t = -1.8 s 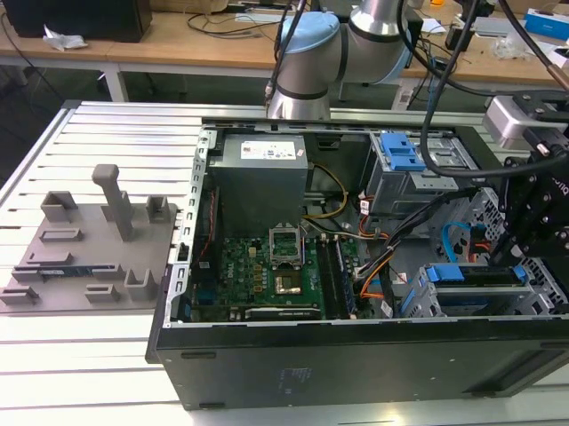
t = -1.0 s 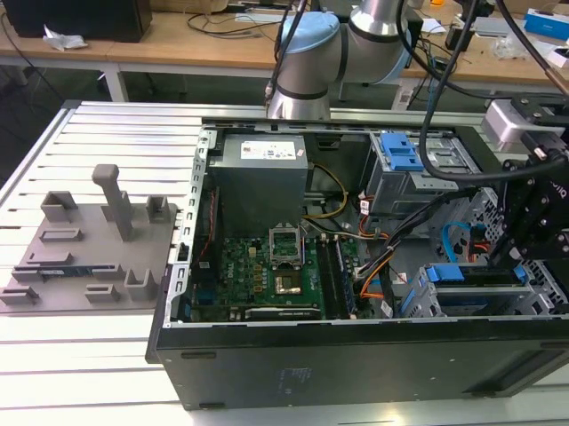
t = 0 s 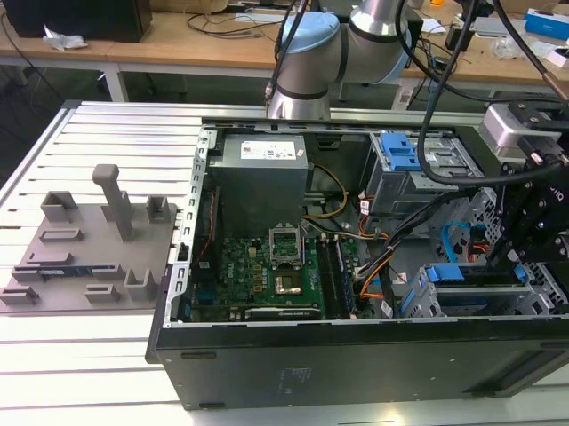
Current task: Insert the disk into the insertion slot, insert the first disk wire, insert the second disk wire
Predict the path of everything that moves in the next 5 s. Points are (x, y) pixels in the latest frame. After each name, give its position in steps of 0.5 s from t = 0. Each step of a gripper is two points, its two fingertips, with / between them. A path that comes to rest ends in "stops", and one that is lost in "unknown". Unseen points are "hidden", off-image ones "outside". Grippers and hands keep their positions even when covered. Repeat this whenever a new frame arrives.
gripper: (500, 262)/(503, 267) (499, 264)/(501, 268) (497, 265)/(500, 271) (496, 257)/(504, 271) (504, 235)/(512, 250) (505, 234)/(513, 249) (505, 234)/(513, 249) (505, 234)/(513, 249) (505, 232)/(514, 246) (504, 225)/(513, 238) (488, 222)/(496, 234)

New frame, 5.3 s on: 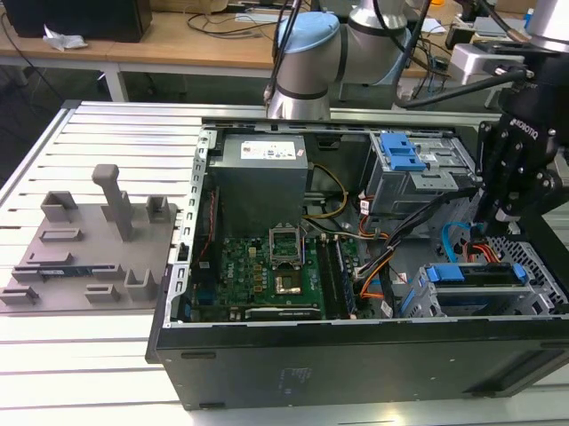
gripper: (484, 224)/(493, 236) (477, 228)/(485, 240) (477, 228)/(485, 240) (477, 230)/(485, 241) (477, 230)/(486, 241) (480, 229)/(489, 240) (479, 229)/(488, 240) (477, 231)/(485, 242) (477, 234)/(482, 241) stops

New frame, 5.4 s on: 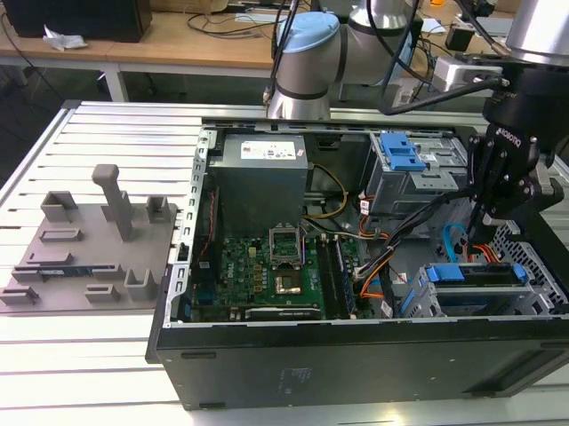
gripper: (480, 236)/(482, 240) (480, 237)/(482, 241) (482, 245)/(484, 249) (483, 243)/(485, 248) (484, 245)/(487, 249) (485, 246)/(487, 251) (486, 250)/(488, 254) (487, 253)/(489, 258) (487, 255)/(489, 260) stops

